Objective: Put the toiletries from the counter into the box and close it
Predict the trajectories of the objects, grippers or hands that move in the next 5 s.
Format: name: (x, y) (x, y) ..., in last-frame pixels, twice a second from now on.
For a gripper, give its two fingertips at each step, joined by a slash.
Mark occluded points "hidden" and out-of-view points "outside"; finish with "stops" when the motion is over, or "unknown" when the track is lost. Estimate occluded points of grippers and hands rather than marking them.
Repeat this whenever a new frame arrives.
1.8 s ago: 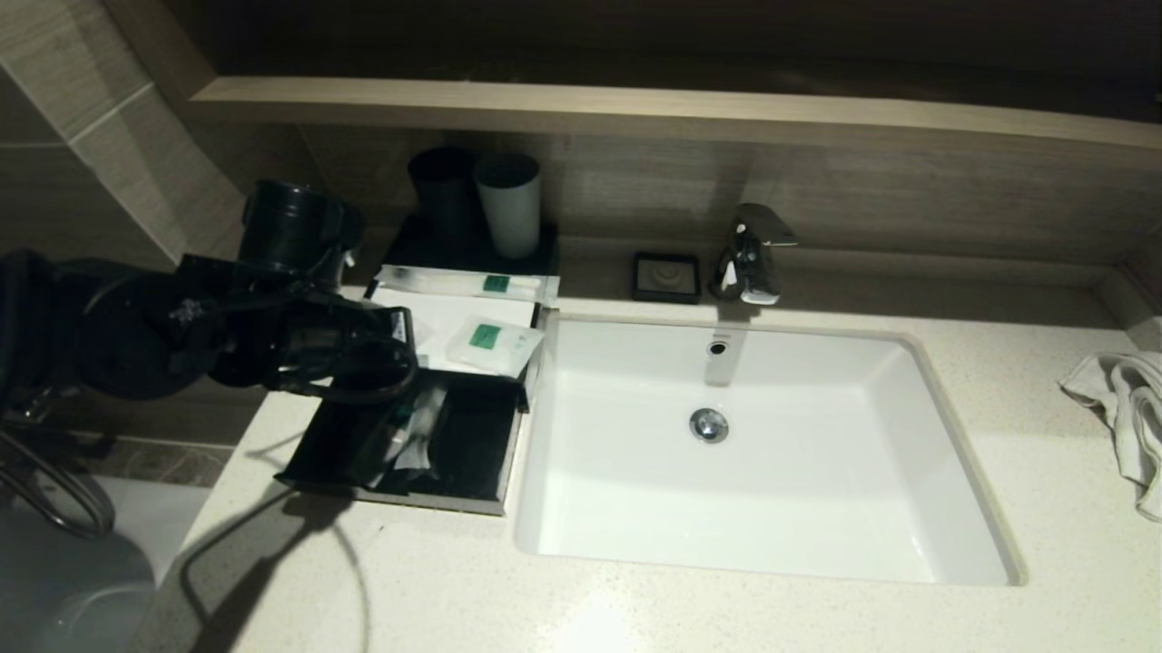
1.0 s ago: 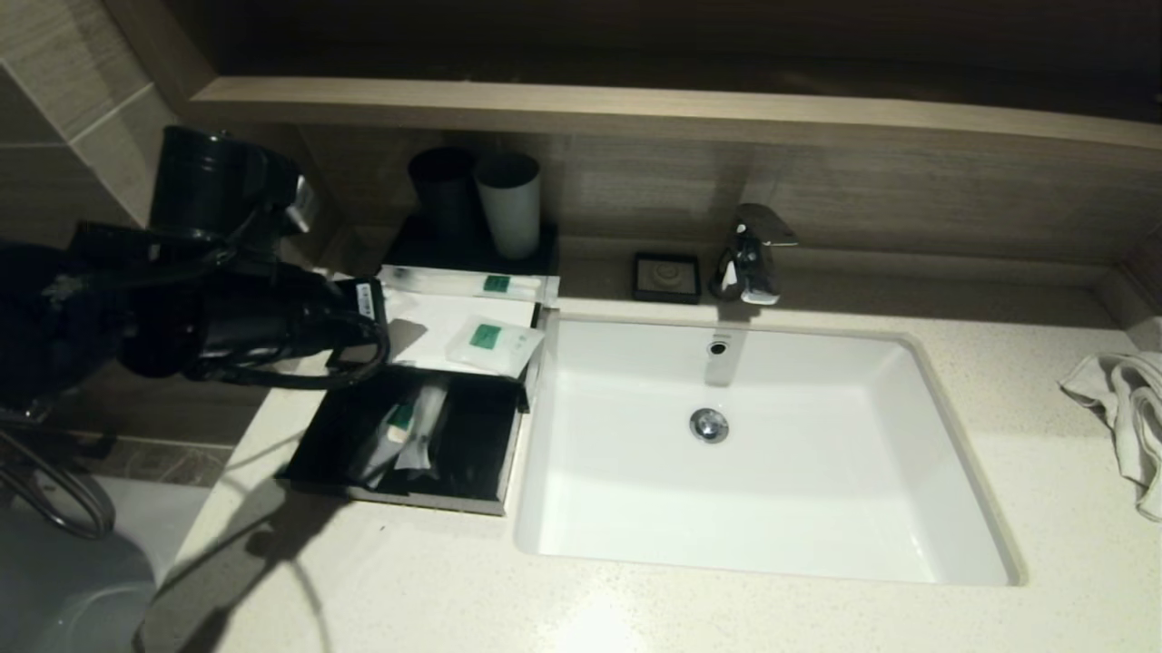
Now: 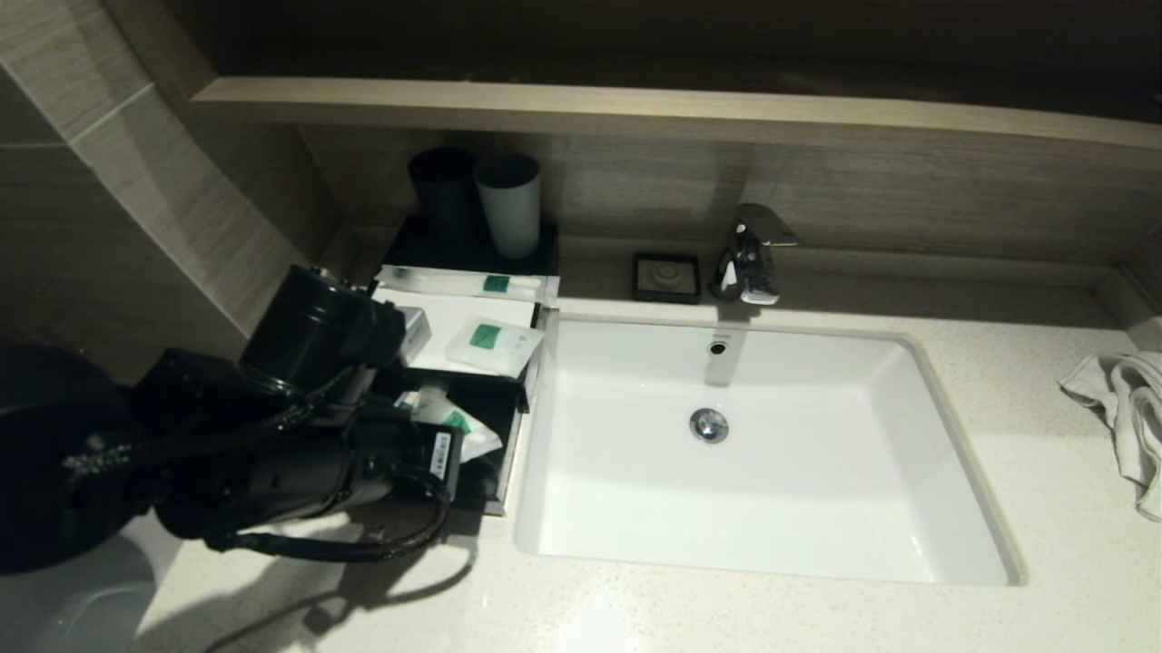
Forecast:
small white toiletry sachet: (450, 428) (467, 420) (468, 413) (468, 406) stops
robot's left gripper: (442, 447)/(444, 447) (464, 441)/(466, 441) (473, 428)/(475, 428) (457, 410)/(460, 410) (460, 407)/(462, 408) (465, 413)/(468, 413) (467, 401)/(485, 402) (440, 396)/(506, 399) (419, 380)/(509, 383) (437, 355)/(491, 355) (481, 331)/(484, 331)

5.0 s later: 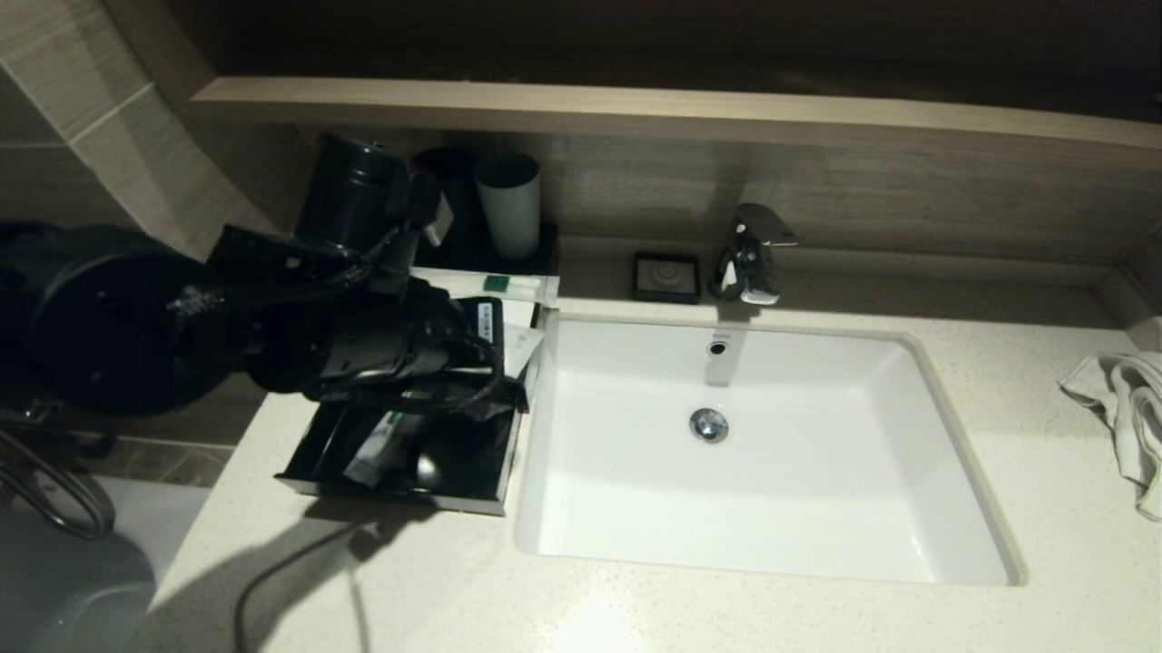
square white sachet with green label: (494, 345) (494, 345) (494, 345) hidden hidden hidden hidden hidden hidden (463, 391) (468, 407)
robot's left gripper: (481, 331)/(484, 331) (497, 327)/(499, 327) (493, 326)/(511, 328) (474, 326)/(540, 332) (464, 331)/(548, 340) (462, 336)/(551, 347) (480, 336)/(531, 343) (503, 337)/(505, 338) (481, 330)/(484, 330) (457, 379)/(460, 379) (450, 433)/(453, 434)

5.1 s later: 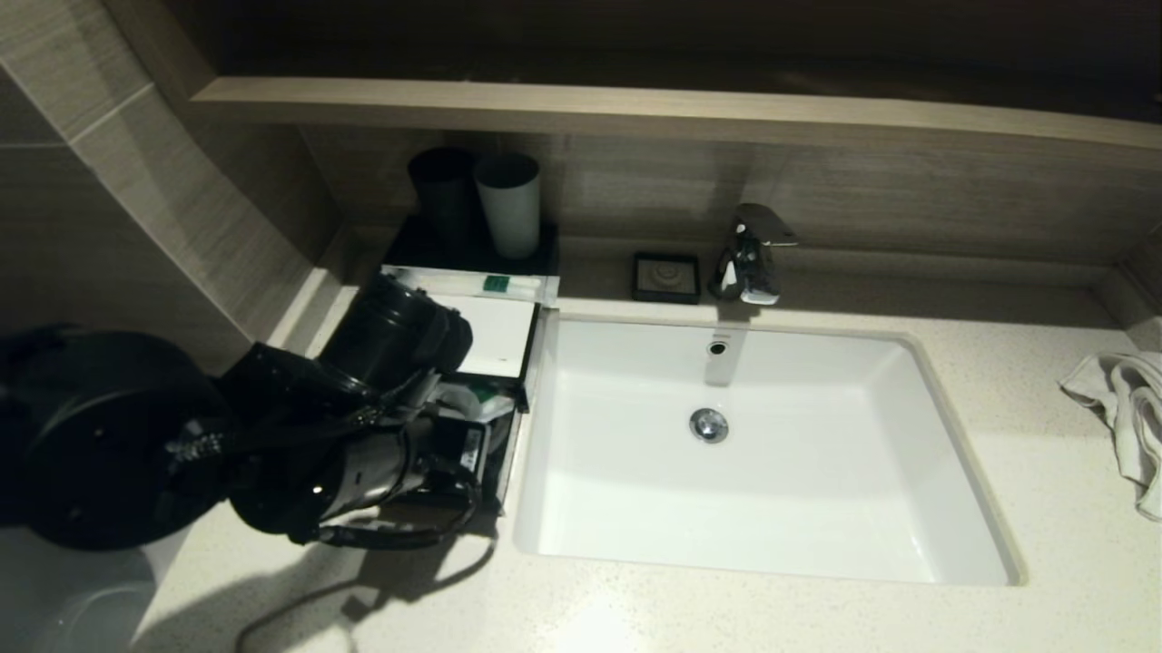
square white sachet with green label: (468, 408) (470, 412) (472, 421) (472, 429) (470, 432) (465, 437) stops
robot's left gripper: (450, 436)/(452, 437) (455, 447)/(457, 448) (466, 449)/(469, 449) (482, 436)/(484, 436) (477, 432)/(491, 435) (442, 416)/(510, 428) (416, 376)/(510, 388) (442, 330)/(490, 331) (490, 307)/(492, 306) (513, 294)/(515, 293) (525, 289)/(528, 288)

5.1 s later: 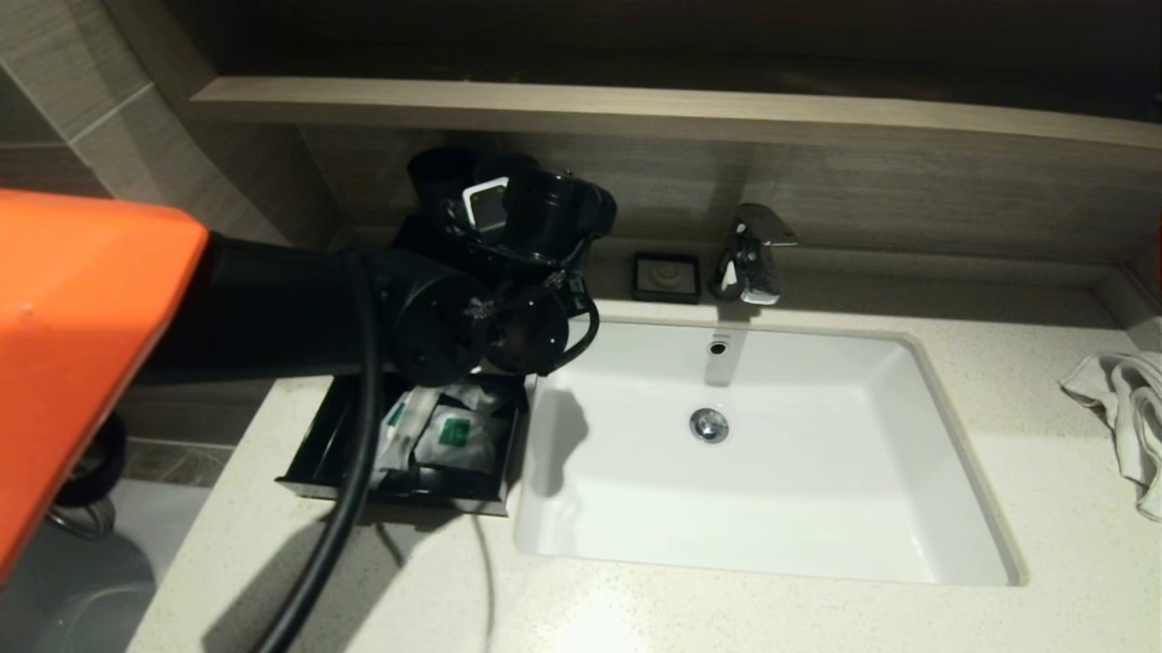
robot's left gripper: (529, 287)/(531, 286) (530, 285)/(532, 284) (528, 283)/(530, 282) (506, 289)/(547, 276) (486, 295)/(555, 272) (472, 295)/(551, 269) (464, 297)/(546, 269) (464, 295)/(546, 266) (463, 299)/(545, 271) (463, 300)/(544, 273) (473, 296)/(535, 275)

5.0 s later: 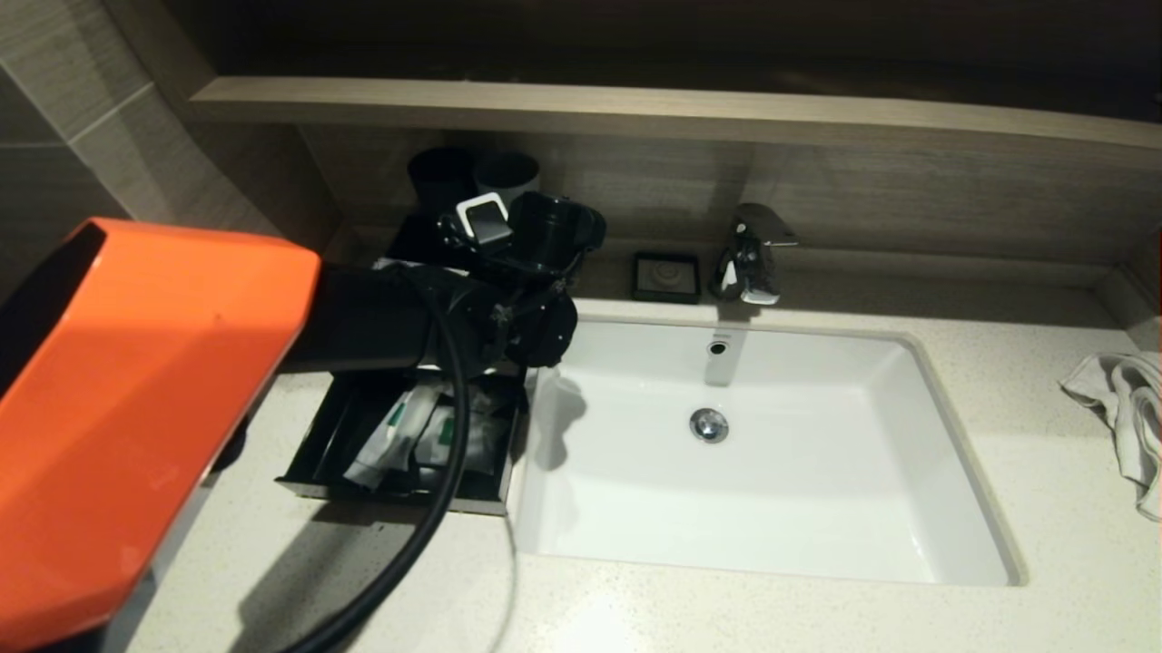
long white toothbrush packet: (463, 279) (475, 275) (461, 287) hidden hidden hidden (328, 367) (292, 397) (274, 485) (287, 519) (308, 514)
robot's left gripper: (473, 296)/(535, 275) (500, 285)/(503, 284) (478, 296)/(480, 295) (442, 311)/(444, 310) (411, 310)/(414, 309) (361, 335)/(364, 334) (327, 380)/(331, 379) (263, 424)/(267, 424) (227, 517)/(231, 518) (249, 562)/(252, 563) (277, 546)/(280, 547)

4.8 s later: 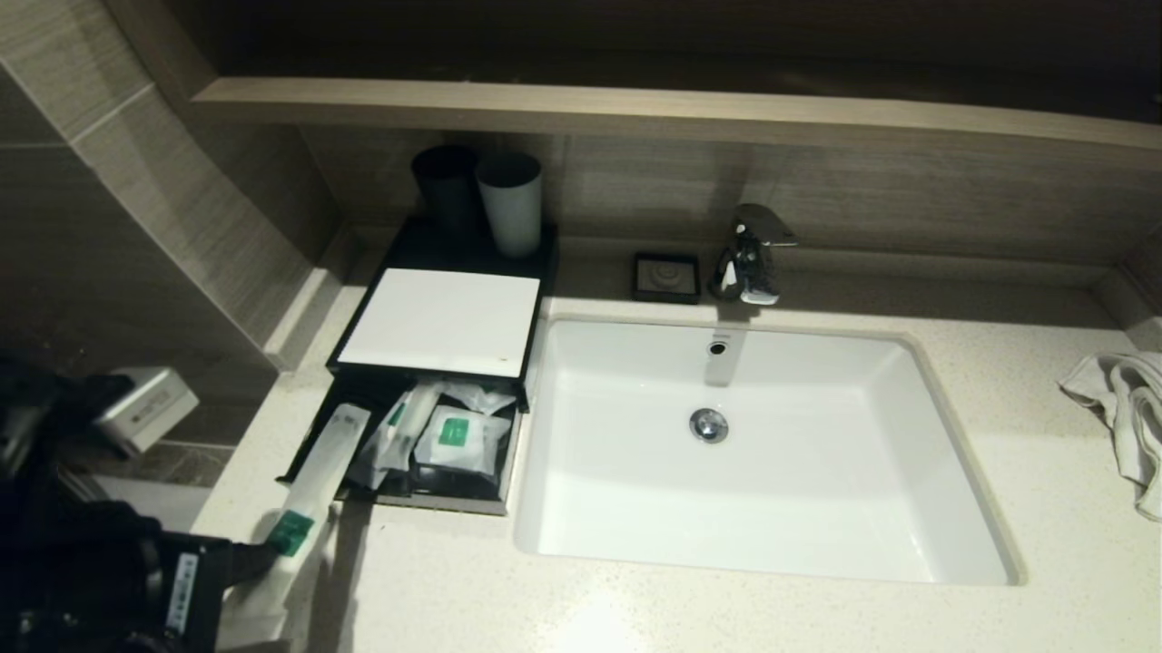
long white toothbrush packet: (298, 522) (323, 502) (349, 482) (359, 460) (365, 446) (373, 432) (379, 419) (376, 417) stops
robot's left gripper: (265, 548)/(268, 548) (300, 535)/(303, 535) (323, 505)/(325, 505) (334, 478)/(337, 478) (344, 461)/(347, 462) (355, 443)/(358, 443) (369, 420)/(371, 420) (361, 410)/(363, 410) (363, 399)/(365, 399) (344, 391)/(378, 397) (310, 374)/(384, 387)

